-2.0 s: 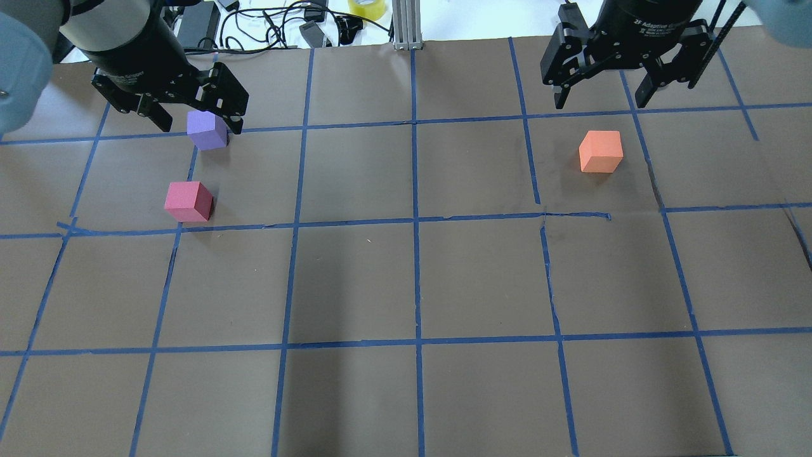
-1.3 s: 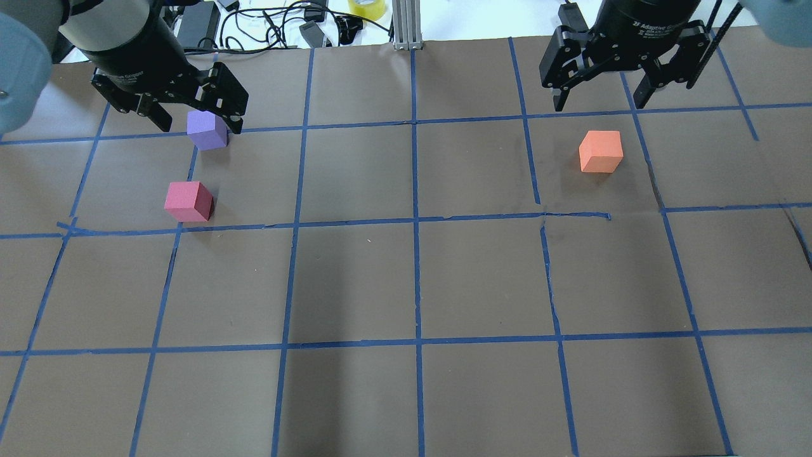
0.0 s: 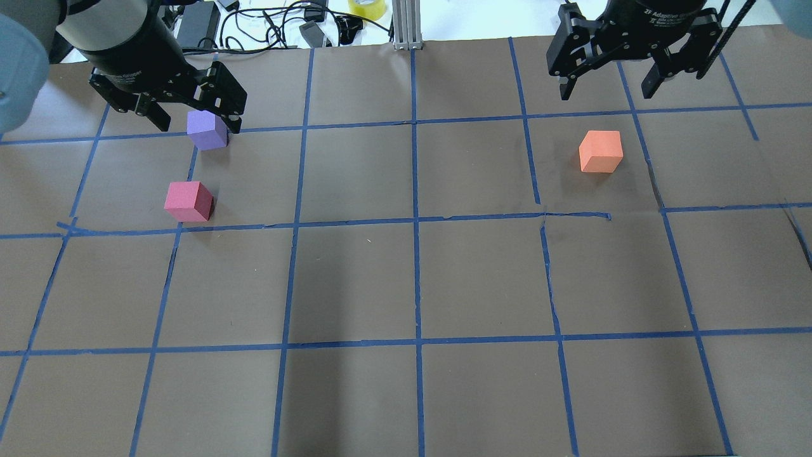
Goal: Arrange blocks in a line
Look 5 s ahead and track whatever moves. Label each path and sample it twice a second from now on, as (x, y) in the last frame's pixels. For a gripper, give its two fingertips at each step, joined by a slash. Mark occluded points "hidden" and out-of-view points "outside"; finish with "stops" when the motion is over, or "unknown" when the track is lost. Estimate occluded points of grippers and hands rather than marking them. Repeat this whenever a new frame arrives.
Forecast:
robot's right gripper: (566, 94)/(641, 93) (560, 103)/(632, 102) (563, 74)/(631, 73) (562, 92)/(628, 92) (562, 101)/(627, 101) (560, 101)/(625, 102) (549, 109)/(614, 109) (539, 98)/(601, 98) (525, 75)/(584, 74) (518, 77)/(571, 75) (536, 73)/(594, 71)

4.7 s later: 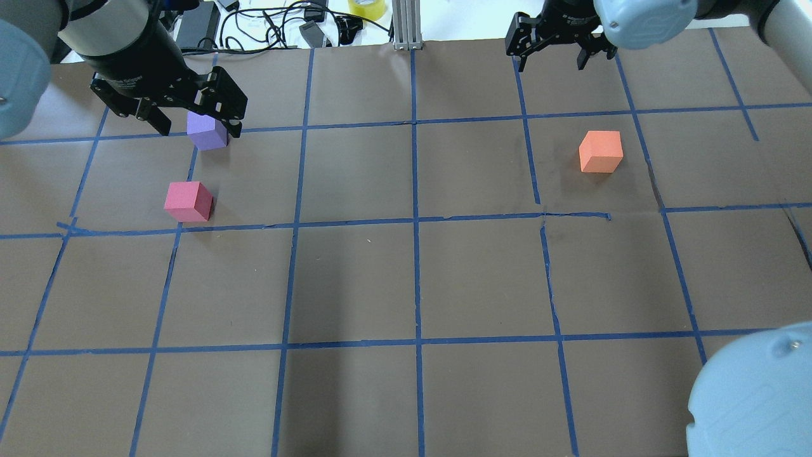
robot's right gripper: (525, 67)/(580, 65) (543, 85)/(606, 82) (555, 117)/(621, 109) (559, 110)/(631, 105) (577, 95)/(654, 90) (577, 98)/(653, 94) (576, 98)/(651, 95) (573, 103)/(648, 100) (571, 103)/(645, 100) (571, 101)/(644, 98) (574, 91)/(647, 89)

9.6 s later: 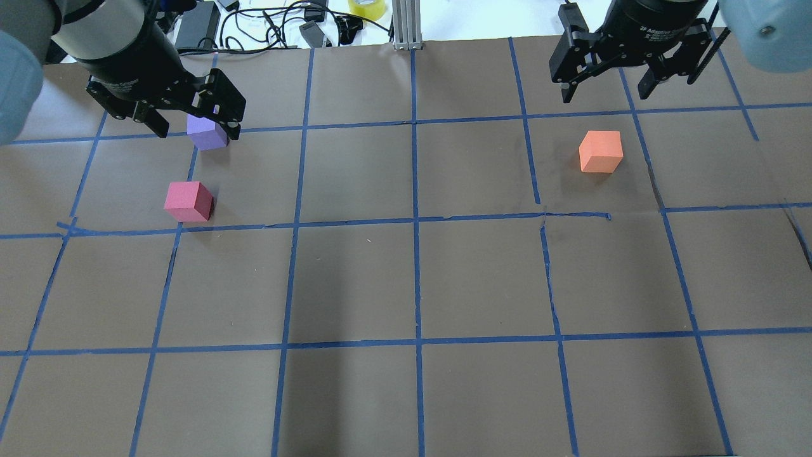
robot's right gripper: (568, 96)/(639, 93) (567, 96)/(637, 93) (567, 96)/(637, 93) (567, 96)/(637, 93) (567, 96)/(637, 93) (567, 96)/(637, 93) (575, 80)/(643, 78) (607, 67)/(669, 64) (594, 79)/(646, 76) (592, 109)/(639, 108) (588, 134)/(633, 134)

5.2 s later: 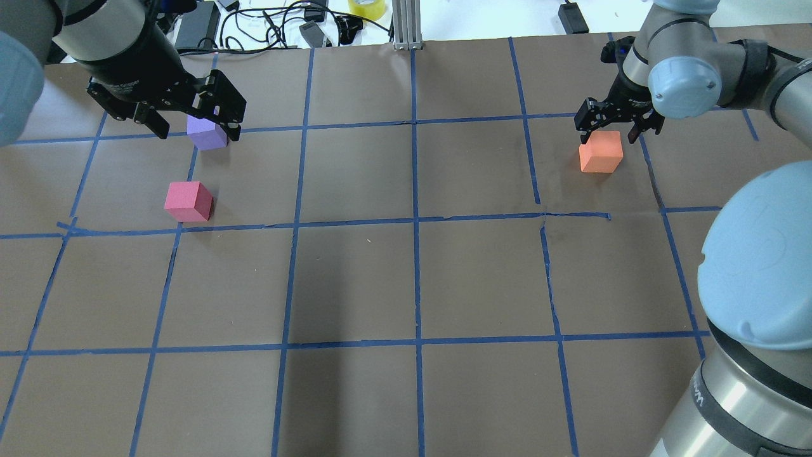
orange block: (600, 151) (600, 151) (600, 151) (600, 151) (600, 145) (559, 126) (479, 129) (444, 136) (416, 143) (398, 149) (400, 151)
robot's right gripper: (587, 139)/(631, 139) (585, 146)/(626, 145) (586, 147)/(622, 147) (590, 147)/(616, 147) (591, 143)/(616, 143) (550, 123)/(576, 121) (467, 124)/(493, 124) (403, 126)/(429, 125) (392, 140)/(417, 139) (390, 146)/(414, 145) (385, 149)/(420, 148)

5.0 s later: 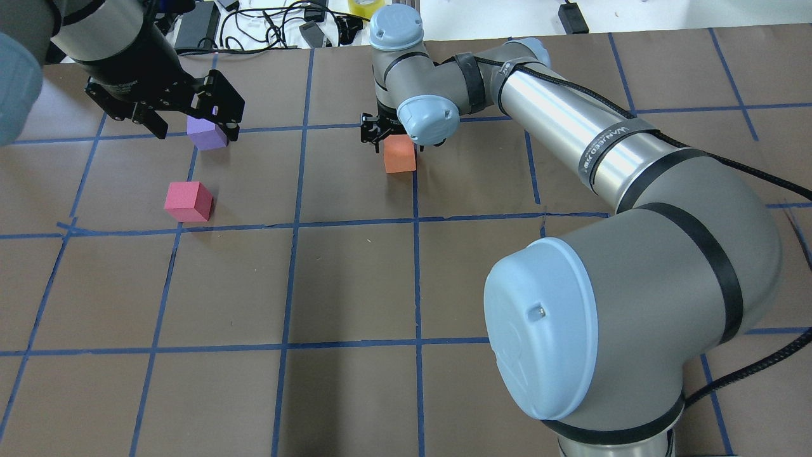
orange block: (400, 151) (400, 151) (400, 151) (400, 151) (400, 151) (400, 151) (400, 151) (400, 151) (400, 151) (398, 148) (369, 124)
robot's left gripper: (169, 134)/(234, 135) (169, 134)/(234, 134) (180, 115)/(244, 113) (250, 110)/(306, 103) (327, 114)/(376, 105) (363, 124)/(407, 117) (370, 135)/(412, 129) (374, 144)/(415, 138) (378, 145)/(416, 139) (386, 142)/(410, 138) (359, 119)/(383, 114)
robot's right gripper: (384, 148)/(421, 147) (394, 126)/(438, 126) (445, 100)/(496, 99) (532, 111)/(587, 108) (562, 87)/(627, 85) (565, 91)/(632, 88) stops

